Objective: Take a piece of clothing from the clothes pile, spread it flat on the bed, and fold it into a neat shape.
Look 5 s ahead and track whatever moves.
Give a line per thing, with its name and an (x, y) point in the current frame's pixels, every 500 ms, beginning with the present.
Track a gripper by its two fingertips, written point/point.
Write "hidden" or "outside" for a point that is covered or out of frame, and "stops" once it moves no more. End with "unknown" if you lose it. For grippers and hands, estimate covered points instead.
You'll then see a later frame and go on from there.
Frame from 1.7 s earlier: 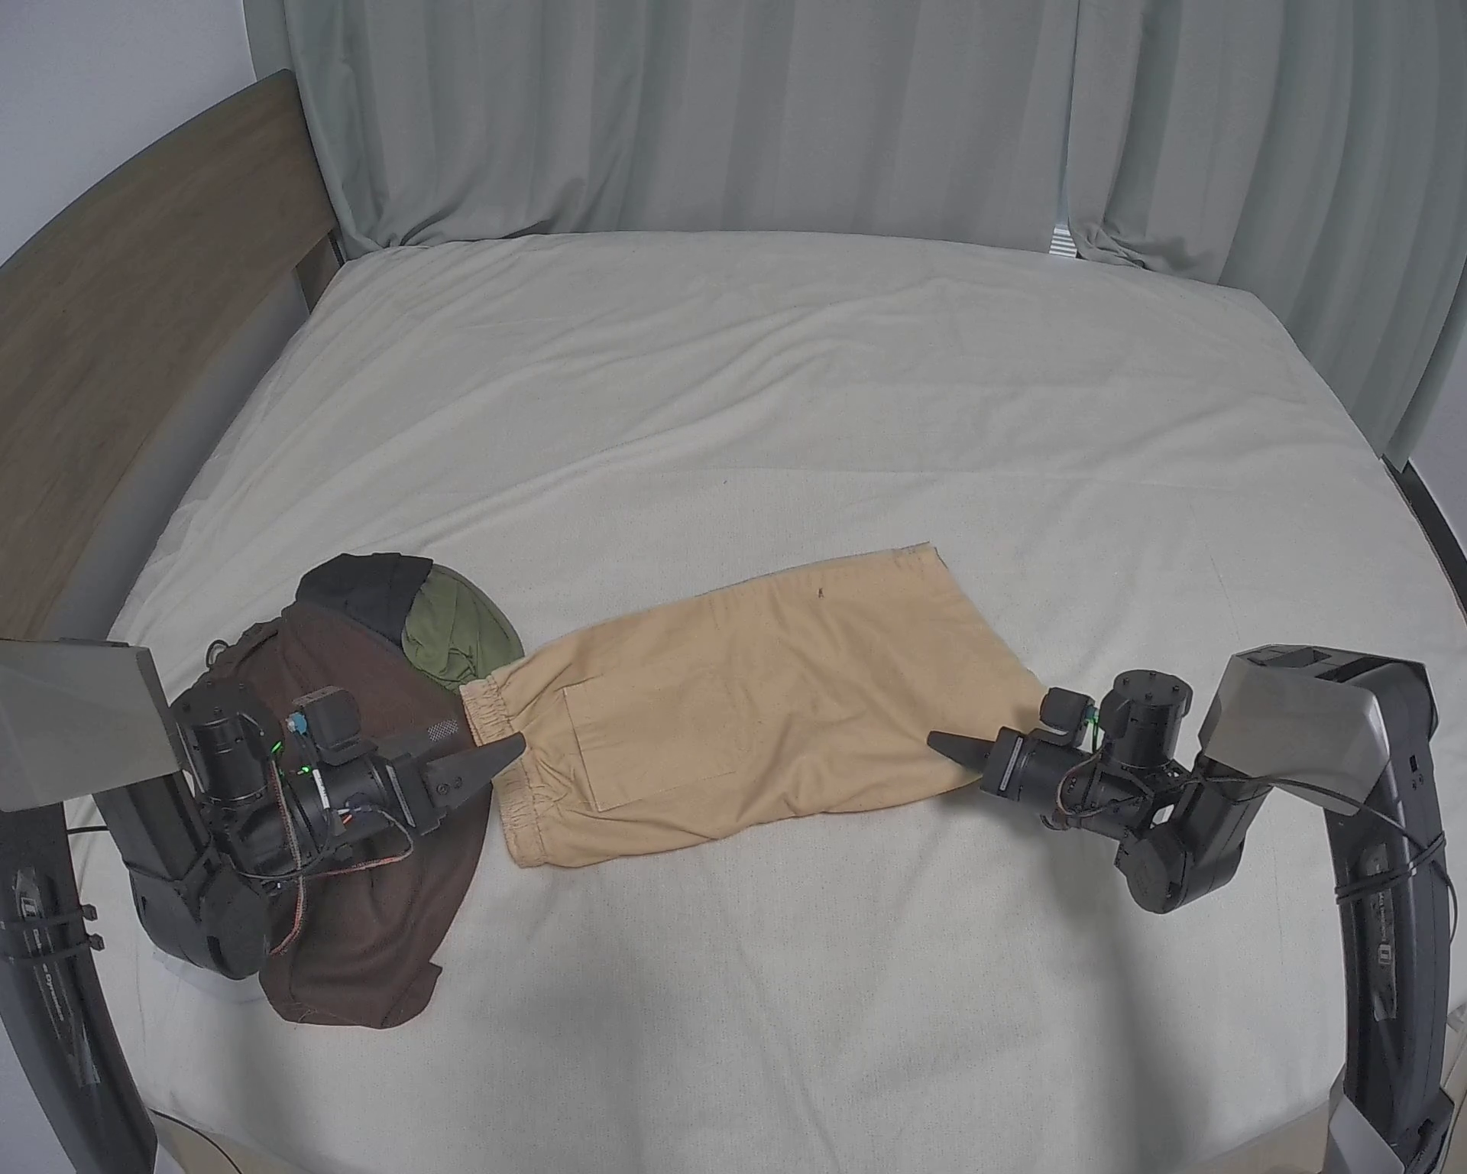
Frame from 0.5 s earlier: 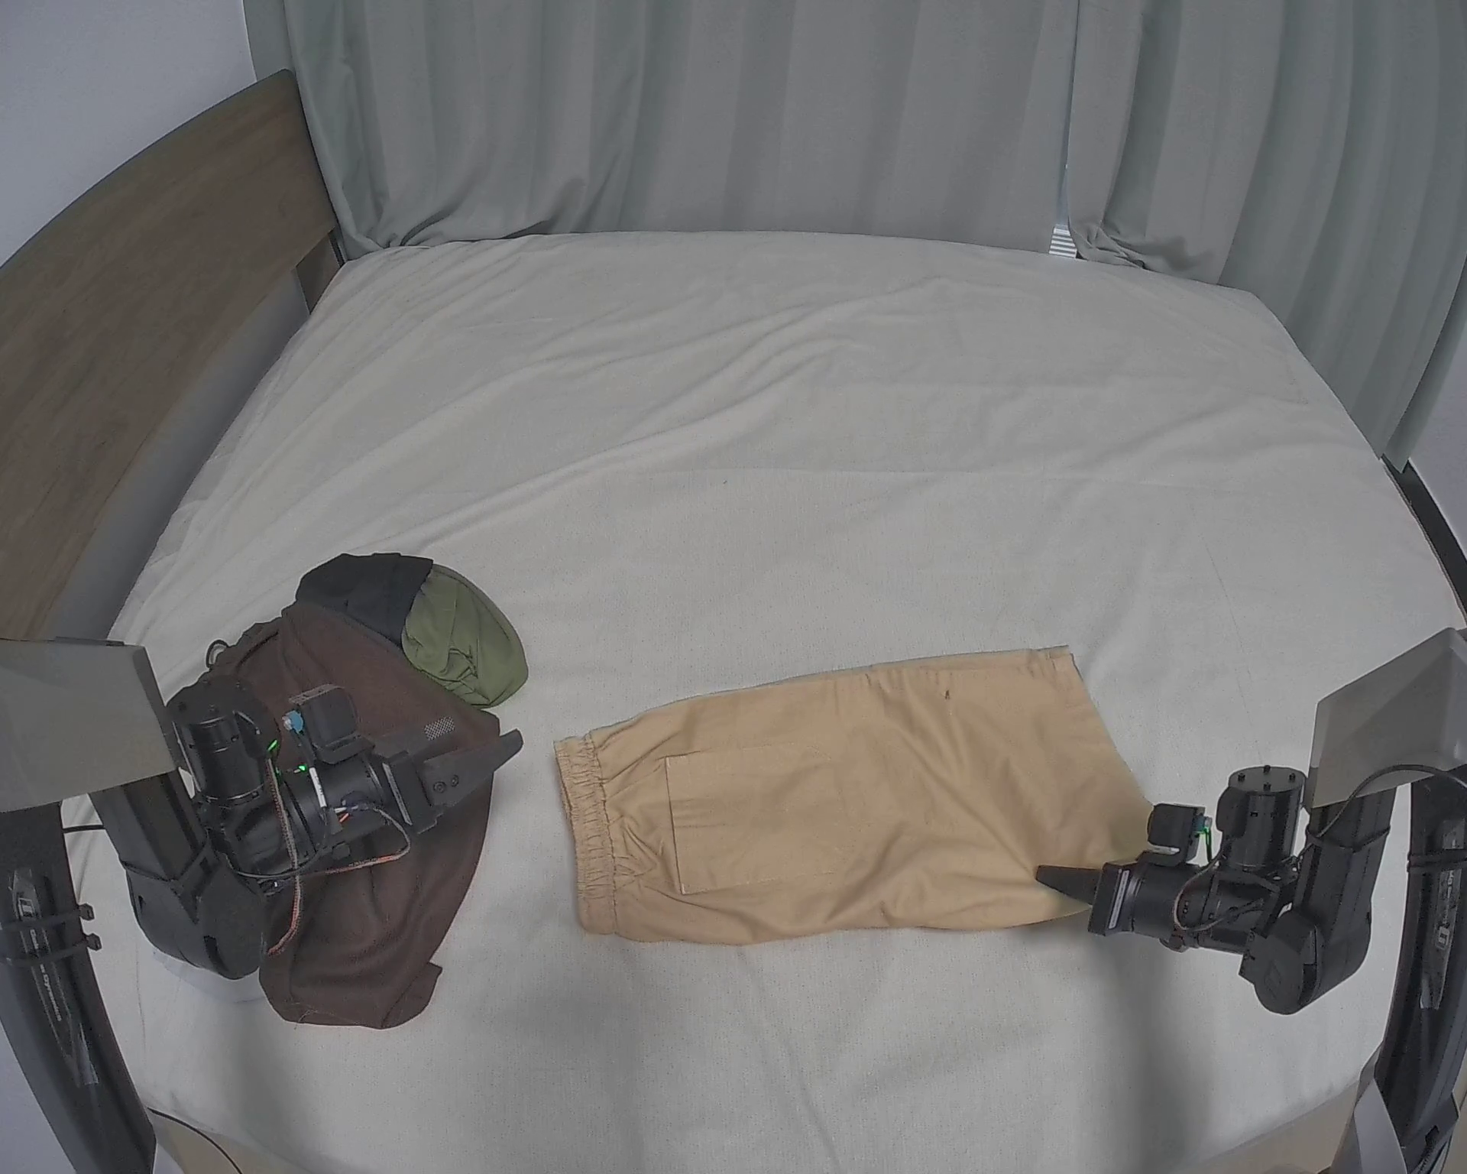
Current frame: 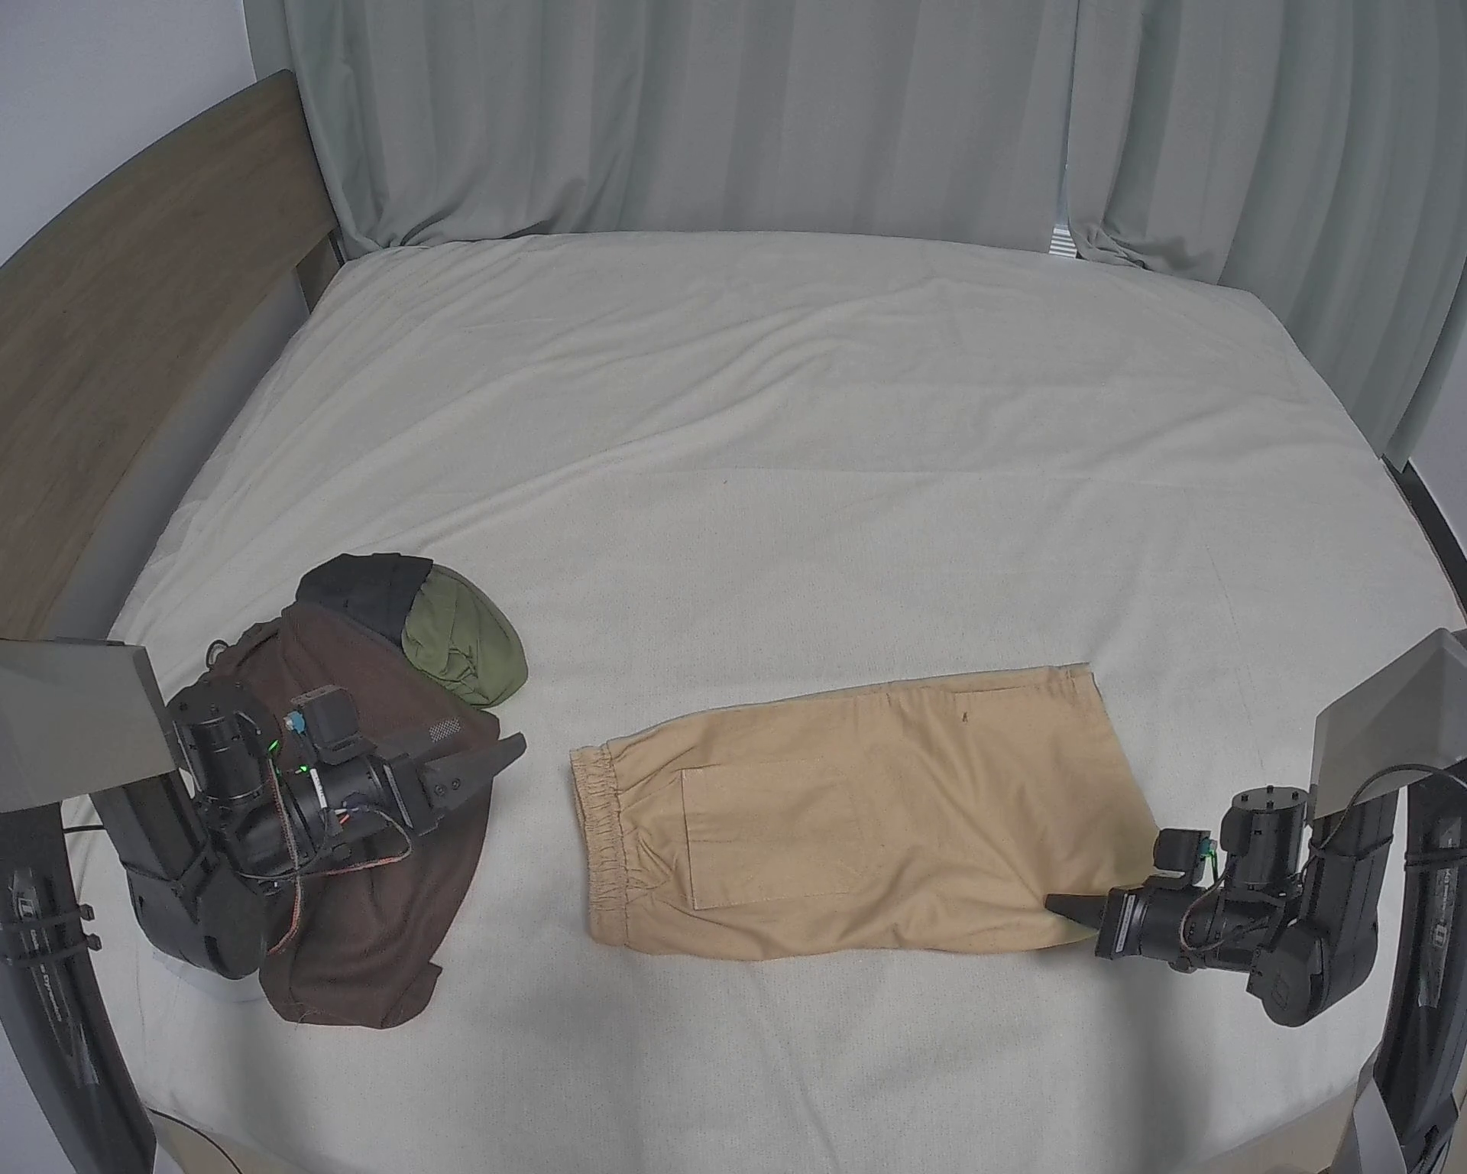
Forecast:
robot's left gripper: (457, 721)/(518, 741) (457, 721)/(518, 740) (457, 720)/(518, 739) (460, 725)/(521, 744) (464, 730)/(525, 750) (473, 745)/(533, 765) (500, 782)/(556, 804) (534, 817)/(591, 839) (559, 848)/(615, 867) (607, 824)/(665, 834) (618, 828)/(678, 834)
robot's right gripper: (1053, 897)/(1056, 896) (1026, 932)/(1087, 923) (999, 984)/(1052, 957) (1023, 957)/(1043, 916) (1067, 920)/(1053, 867) (1096, 927)/(1066, 864) (1111, 889)/(1085, 833) (1118, 860)/(1099, 812) stops

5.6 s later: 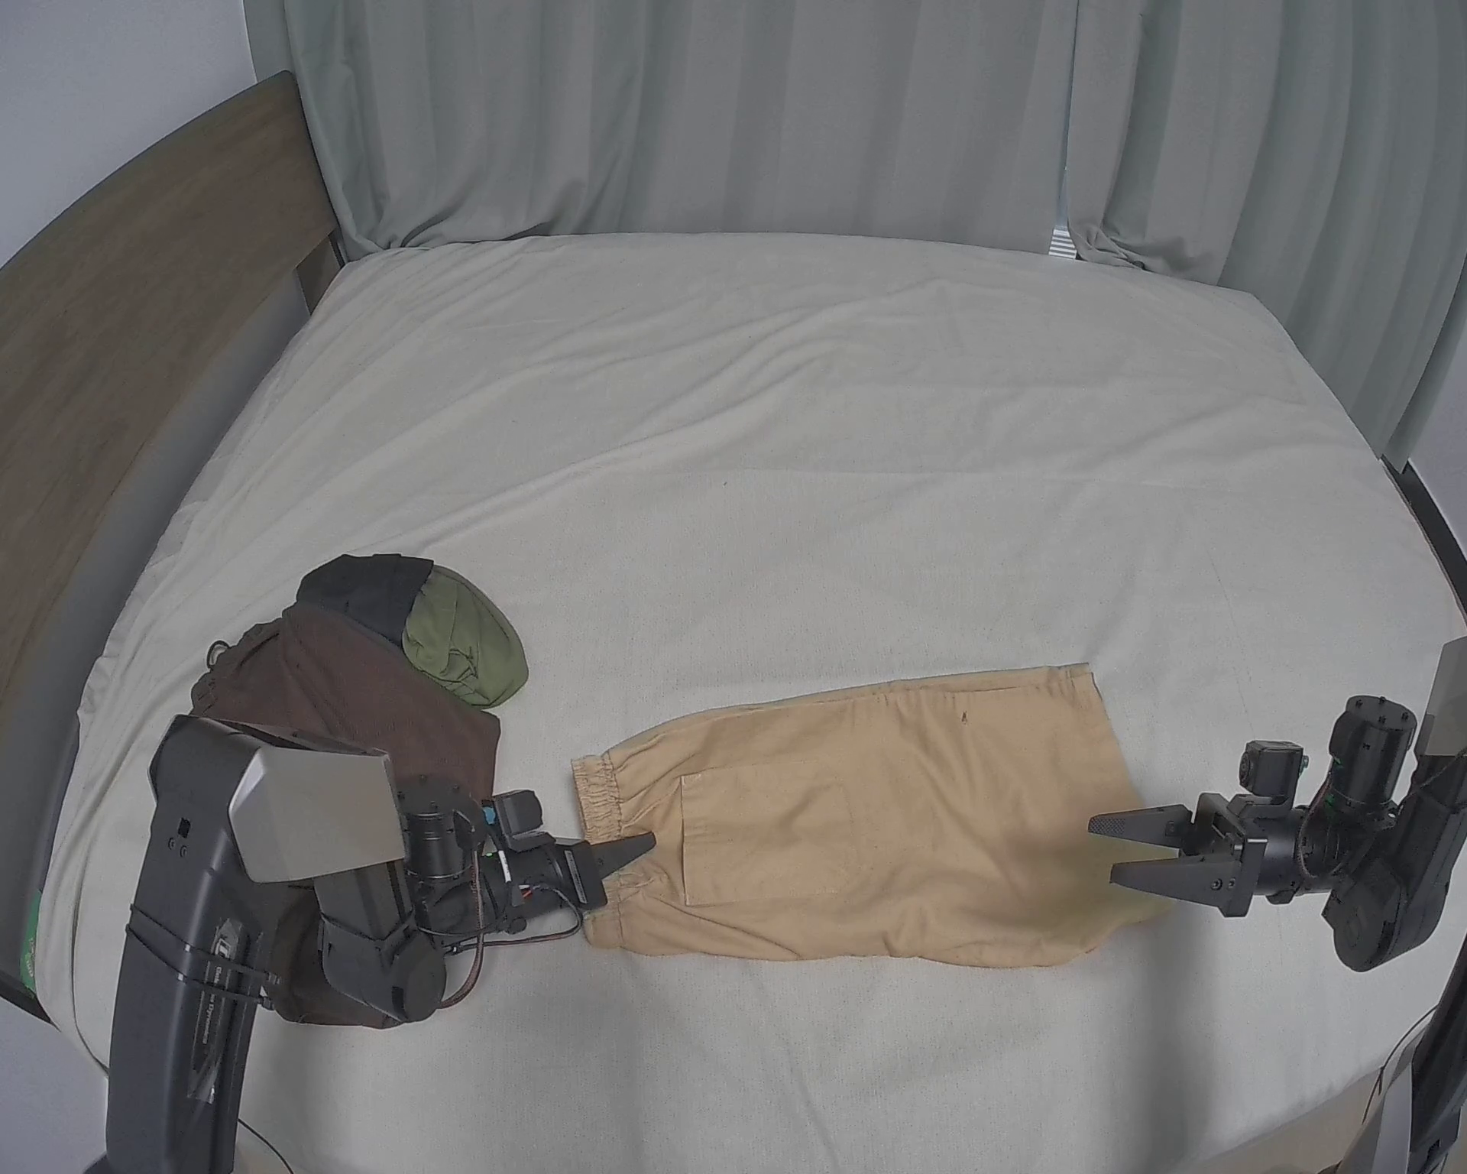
khaki shorts: (876, 821) (868, 824) (852, 828) (827, 831) (801, 836) (775, 841) (768, 838) (768, 833) (776, 830) (800, 829) (820, 828)
robot's left gripper: (642, 841)/(650, 841) (637, 842)/(645, 843) (615, 833)/(623, 834) (588, 824)/(595, 824) (559, 822)/(566, 822) (524, 818)/(530, 818) (501, 817)/(507, 816) (514, 779)/(519, 776) (560, 761)/(566, 759) (625, 764)/(631, 762) (666, 755)/(673, 752)
robot's right gripper: (1113, 867)/(1094, 819) (1107, 870)/(1094, 815) (1103, 874)/(1092, 819) (1101, 876)/(1091, 821) (1098, 881)/(1087, 826) (1094, 885)/(1085, 828) (1082, 888)/(1078, 832) stops

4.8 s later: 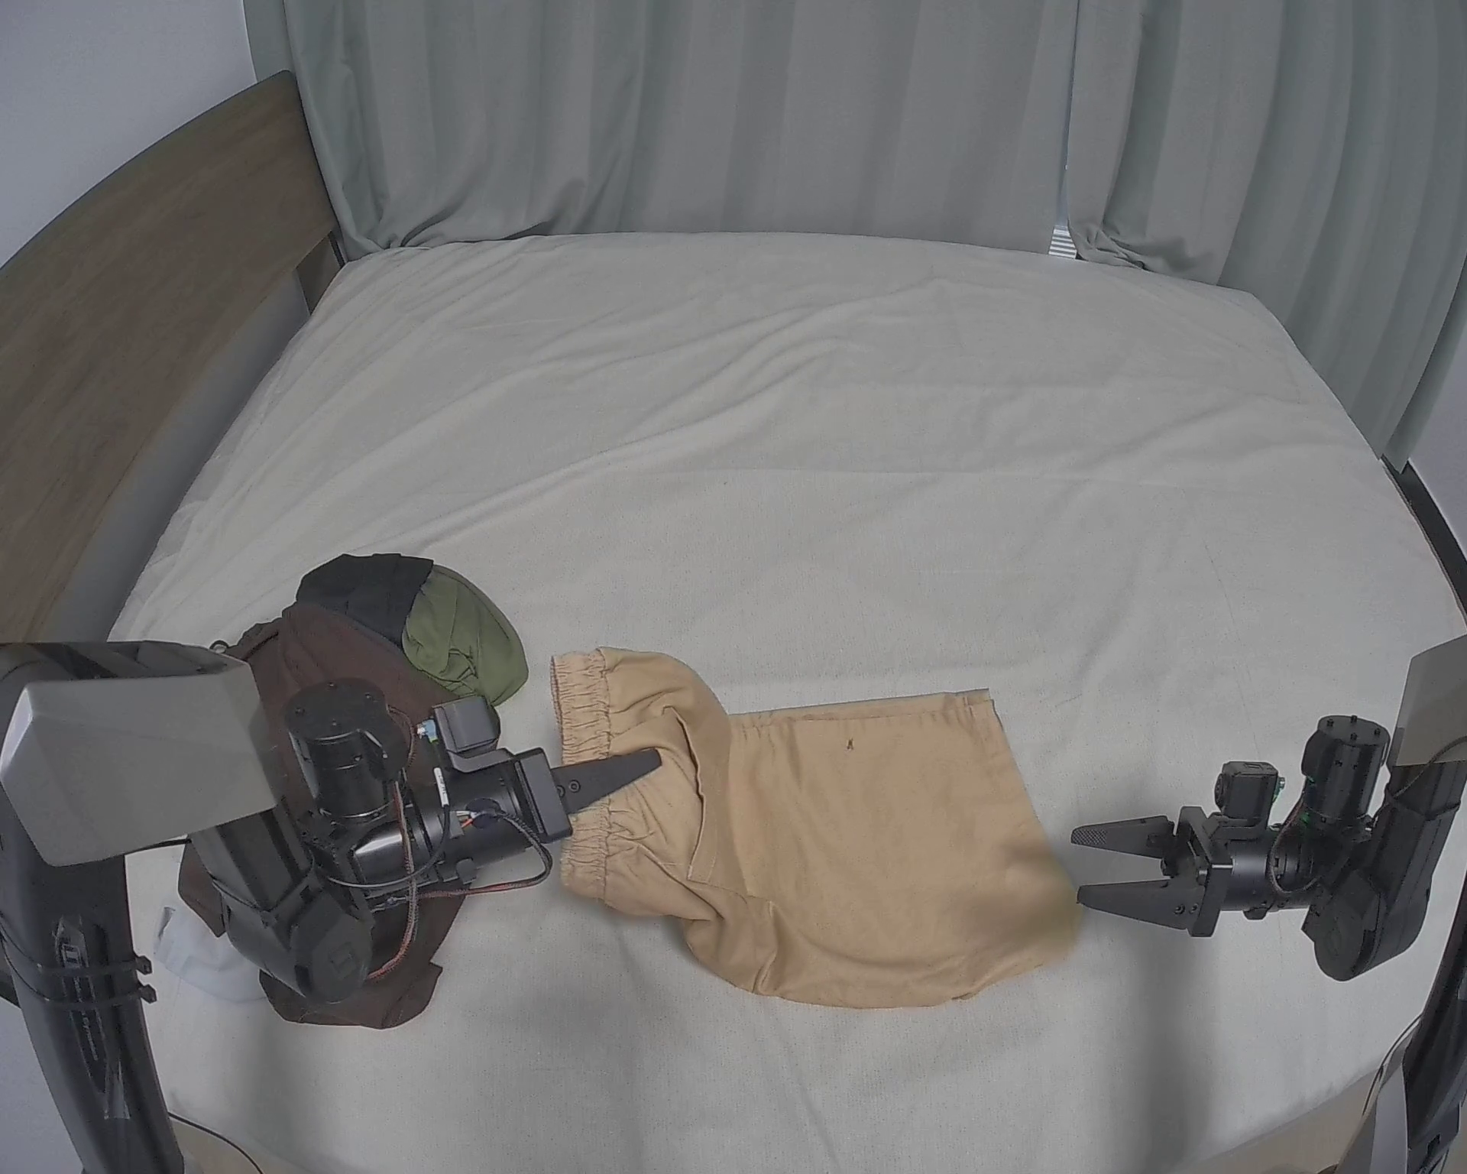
khaki shorts: (811, 828) (833, 829) (854, 831) (875, 832) (892, 832) (905, 836) (907, 844) stops
robot's left gripper: (646, 759)/(653, 757) (694, 741)/(701, 738) (743, 754)/(751, 751) (797, 764)/(805, 761) (865, 762)/(874, 757) (915, 767)/(924, 762) (912, 782)/(946, 766) (885, 791)/(950, 759) (802, 783)/(875, 774) (682, 767)/(759, 792) (589, 690)/(658, 737)
robot's right gripper: (1080, 889)/(1077, 831) (1080, 887)/(1078, 829) (1082, 875)/(1081, 818) (1082, 864)/(1083, 808) (1087, 851)/(1088, 796) (1092, 841)/(1094, 788) (1093, 841)/(1095, 789) (1092, 844)/(1094, 791) (1087, 847)/(1091, 793) (1061, 843)/(1082, 781) (1052, 853)/(1077, 780)

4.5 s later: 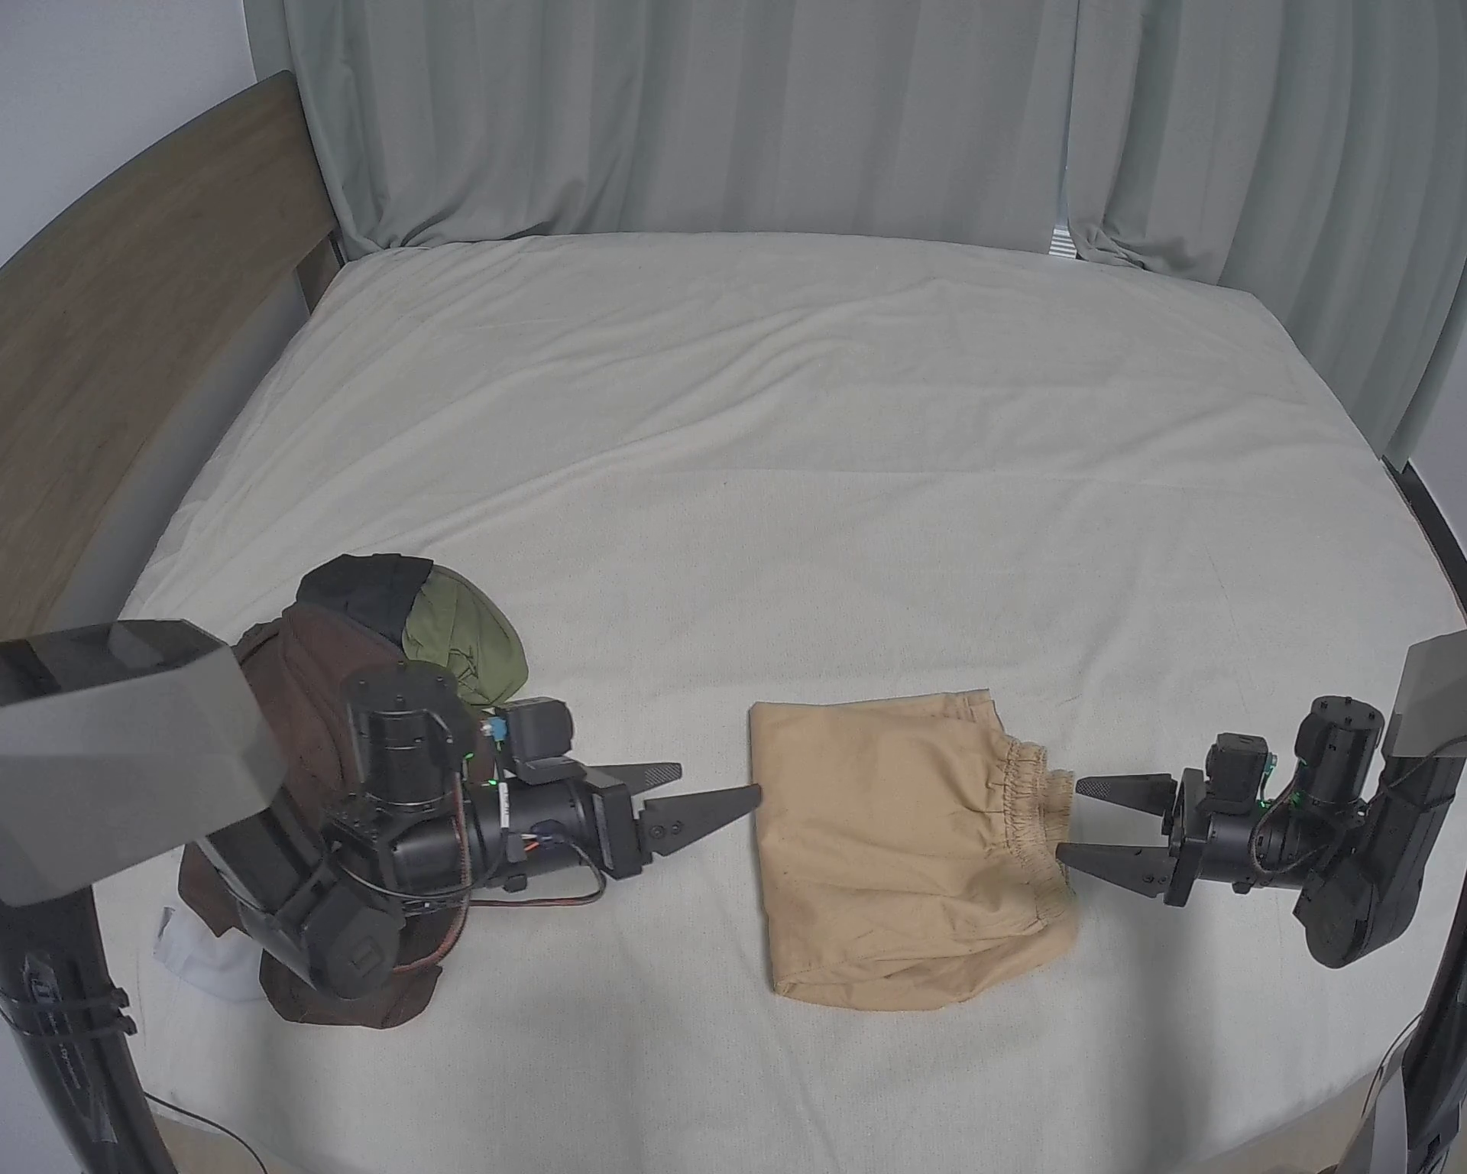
robot's left gripper: (682, 767)/(759, 792) (589, 690)/(658, 737) (529, 704)/(594, 783) (529, 719)/(593, 796) (532, 728)/(595, 805) stops
robot's right gripper: (1061, 843)/(1082, 781) (1052, 853)/(1077, 780) (1048, 862)/(1074, 787) (1043, 886)/(1071, 821) (1043, 900)/(1077, 846) (1039, 917)/(1078, 875) (1000, 955)/(1037, 934) (981, 904)/(1021, 908) (976, 894)/(1002, 896) (975, 901)/(982, 900) (970, 894)/(976, 893)

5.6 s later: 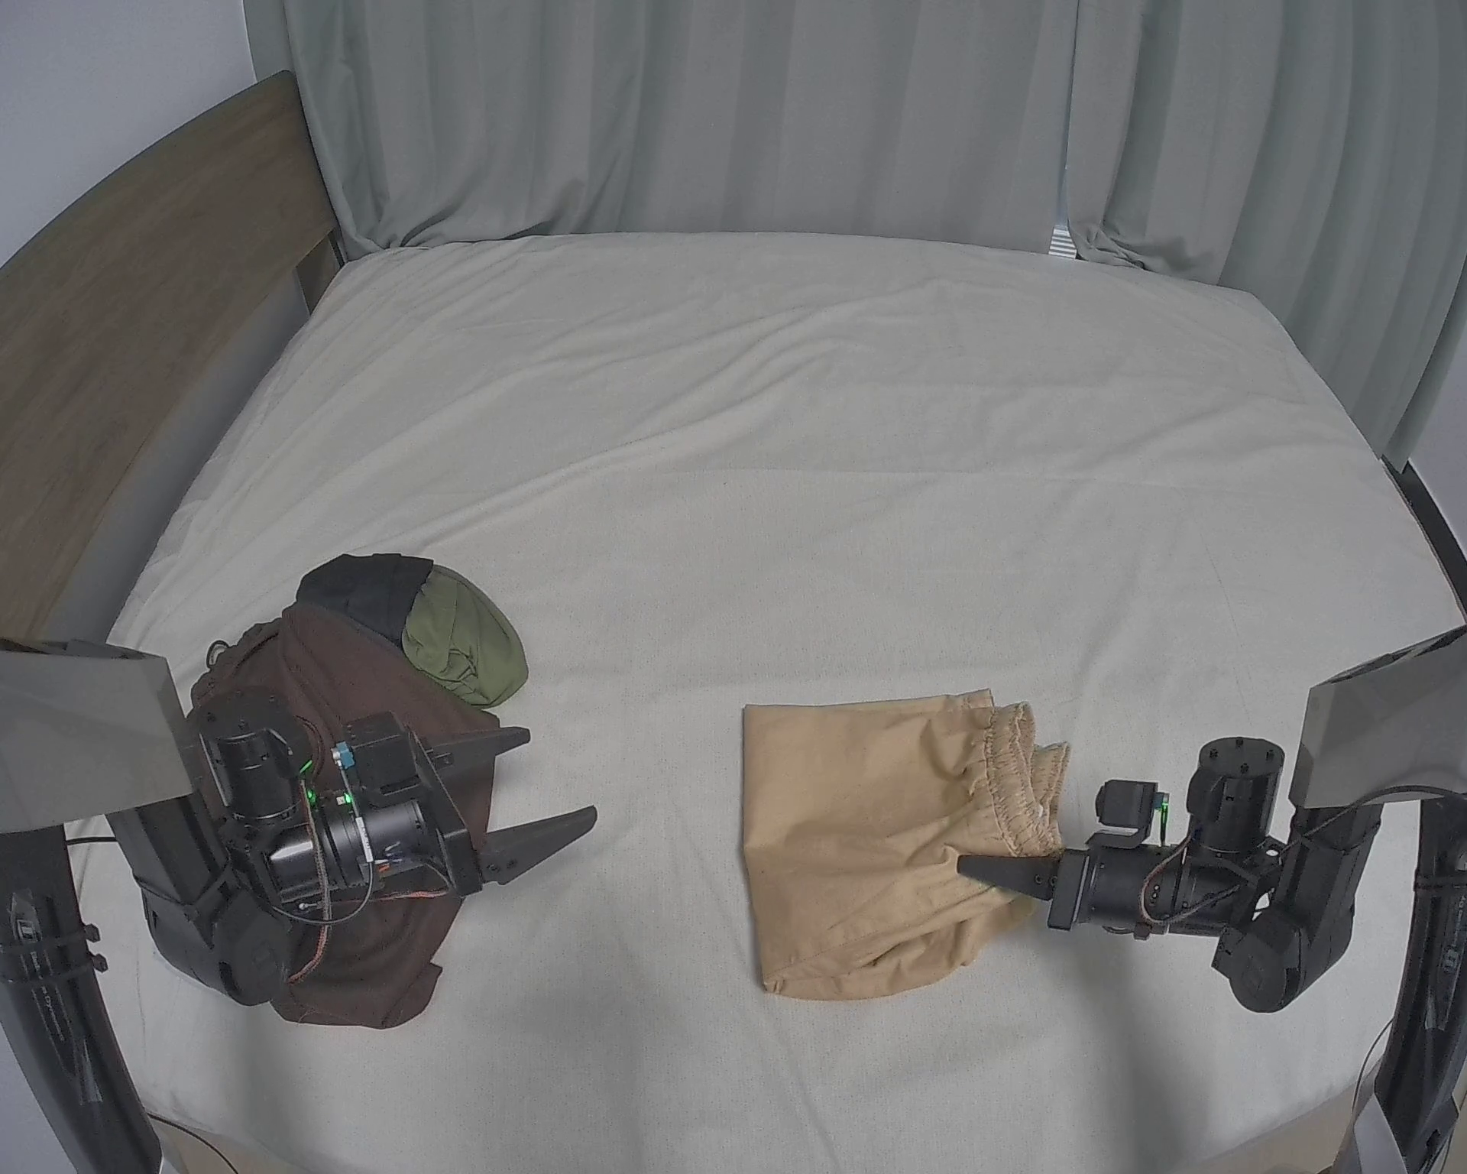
khaki shorts: (892, 839) (889, 805) (879, 758) (863, 691) (838, 620) (817, 599) (808, 585) (806, 559) (800, 553) (789, 610) (798, 653)
robot's right gripper: (964, 859)/(970, 857) (961, 788)/(966, 785) (957, 722)/(962, 718) (943, 627)/(947, 626) (922, 538)/(925, 539) (885, 541)/(889, 541) (871, 517)/(875, 519) (865, 508)/(869, 510) (857, 448)/(861, 450) (848, 560)/(853, 561) (859, 674)/(864, 674)

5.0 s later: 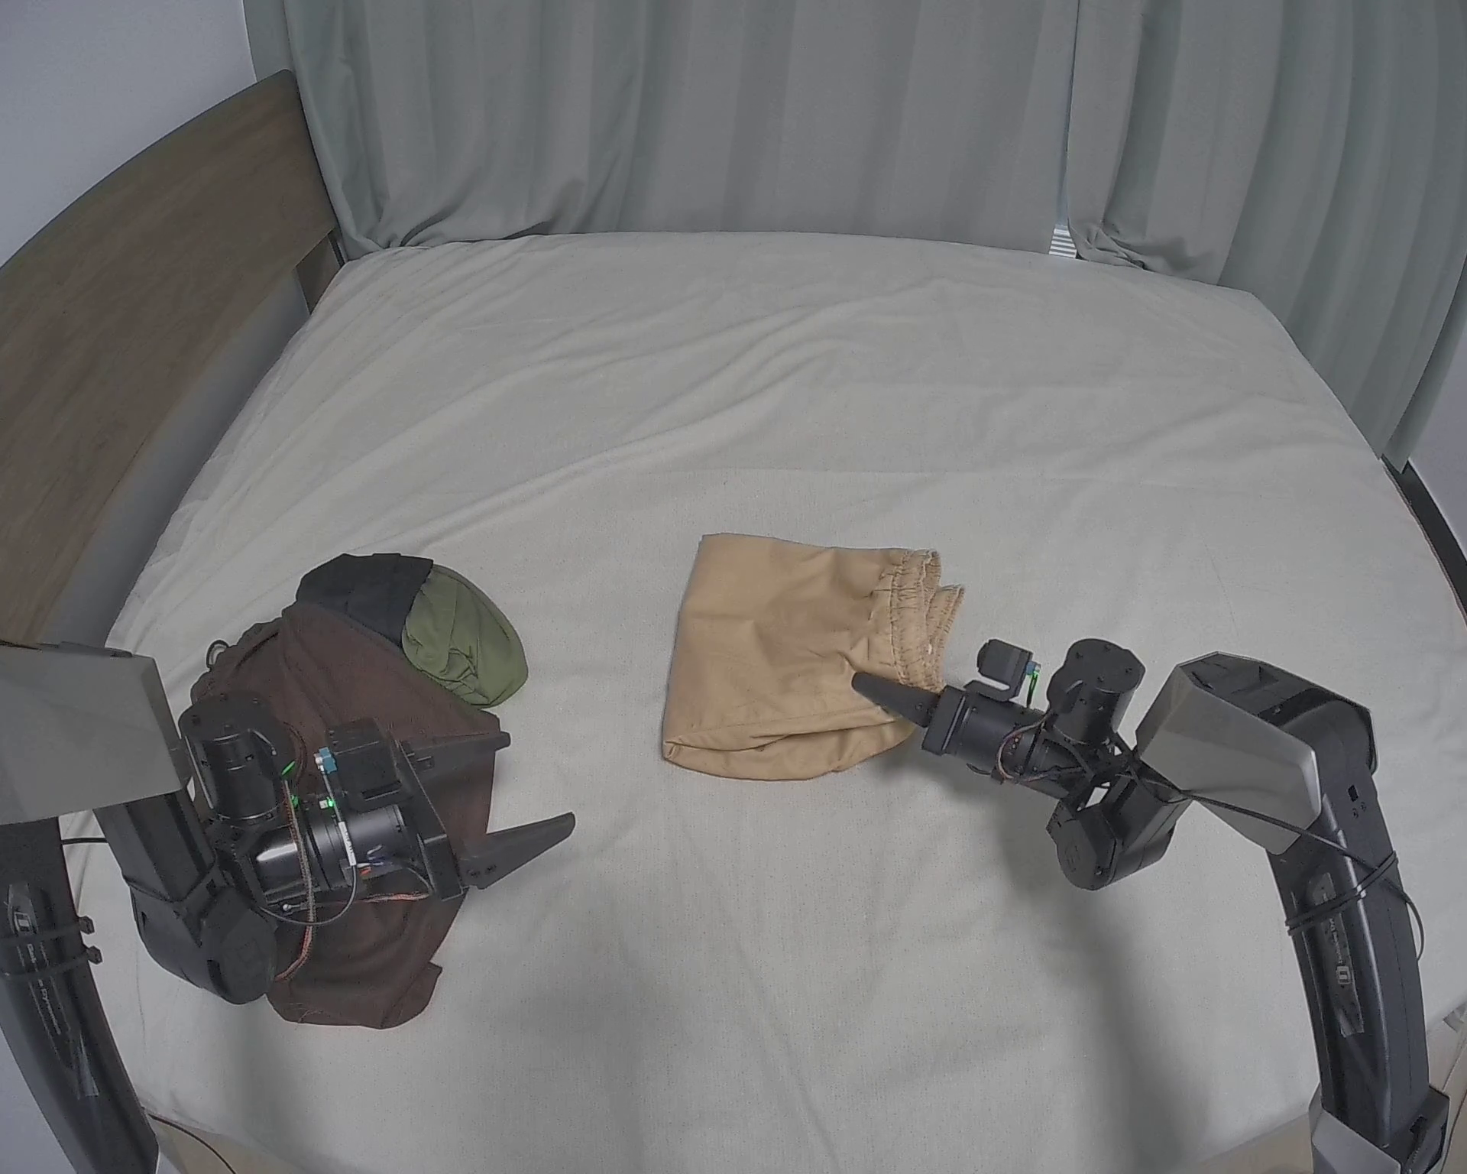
robot's left gripper: (507, 738)/(568, 818) (507, 736)/(568, 817) (506, 732)/(567, 813) (506, 731)/(567, 812) (509, 730)/(570, 812) (512, 733)/(572, 814) (512, 734)/(572, 815) (518, 735)/(575, 822) (558, 750)/(598, 881) (572, 898)/(592, 1158) (365, 832)/(420, 1084)
robot's right gripper: (859, 674)/(864, 674) (852, 704)/(878, 702) (867, 783)/(906, 774) (862, 761)/(899, 748) (843, 610)/(870, 614) (841, 666)/(871, 671) (843, 689)/(874, 693) (870, 627)/(901, 628) (1040, 623)/(1089, 572) (1266, 638)/(1320, 560) (1404, 848)/(1446, 722)

